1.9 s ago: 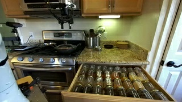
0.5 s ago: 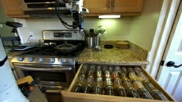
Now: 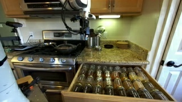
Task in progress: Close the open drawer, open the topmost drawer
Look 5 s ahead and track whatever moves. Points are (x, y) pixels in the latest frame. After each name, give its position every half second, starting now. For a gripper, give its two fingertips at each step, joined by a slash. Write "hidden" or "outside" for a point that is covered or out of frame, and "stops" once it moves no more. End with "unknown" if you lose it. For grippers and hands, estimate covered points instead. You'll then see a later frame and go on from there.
gripper: (86, 40)/(82, 39) (86, 40)/(82, 39) (89, 52)/(86, 50) (90, 59)/(86, 58) (91, 59)/(87, 58) (92, 72)/(88, 67) (93, 80)/(88, 74) (94, 81)/(90, 74) (98, 90)/(94, 80) (104, 96)/(101, 85) (104, 100)/(102, 88)

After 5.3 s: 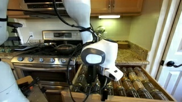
wooden spice drawer: (116, 84) (116, 84) (116, 83) (117, 83) (115, 78) (115, 76) (115, 76) (115, 76) (115, 76) (115, 76) (114, 74)
gripper: (103, 100)/(102, 89) (103, 101)/(102, 89) (103, 99)/(101, 87) (103, 88)/(100, 79) (103, 74)/(100, 68) (103, 75)/(100, 68) (99, 81)/(98, 77) (97, 79)/(97, 78) (97, 76)/(97, 76) (98, 76)/(98, 75) (98, 73)/(98, 73)

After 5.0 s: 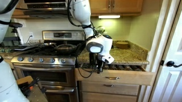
wooden spice drawer: (114, 74) (113, 72) (112, 70) stops
gripper: (98, 73)/(98, 73) (99, 70)/(99, 69) (99, 66)/(99, 66) (100, 70)/(99, 69) (102, 74)/(101, 70) (105, 73)/(103, 66) (110, 69)/(108, 63) (113, 71)/(111, 65) (113, 72)/(110, 66) (113, 75)/(111, 69) (113, 76)/(111, 69)

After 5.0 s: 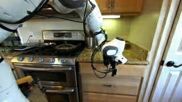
wooden spice drawer: (112, 70) (112, 70) (112, 70) (112, 70) (112, 70) (113, 71) (114, 73) stops
gripper: (113, 76)/(111, 69) (112, 77)/(111, 70) (112, 78)/(111, 71) (112, 78)/(111, 71) (113, 78)/(111, 71) (114, 79)/(112, 73) outside/(114, 94) outside/(113, 96) (116, 91)/(110, 83) (108, 73)/(104, 65) (108, 68)/(105, 61)

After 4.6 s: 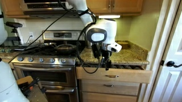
wooden spice drawer: (114, 73) (114, 73) (114, 73) (114, 73) (114, 73) (114, 74) (115, 77) (116, 81) (116, 83) (116, 84) (116, 86)
gripper: (107, 70)/(104, 63) (108, 68)/(105, 61) (106, 71)/(104, 64) (107, 74)/(105, 68) (107, 76)/(106, 70) (107, 77)/(106, 71) (108, 84)/(106, 77) (108, 95)/(106, 85) outside/(105, 91) outside/(103, 93) outside/(100, 96)

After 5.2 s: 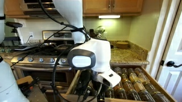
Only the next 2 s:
gripper: outside/(100, 98) (104, 95)/(101, 83) (101, 82)/(100, 72) stops

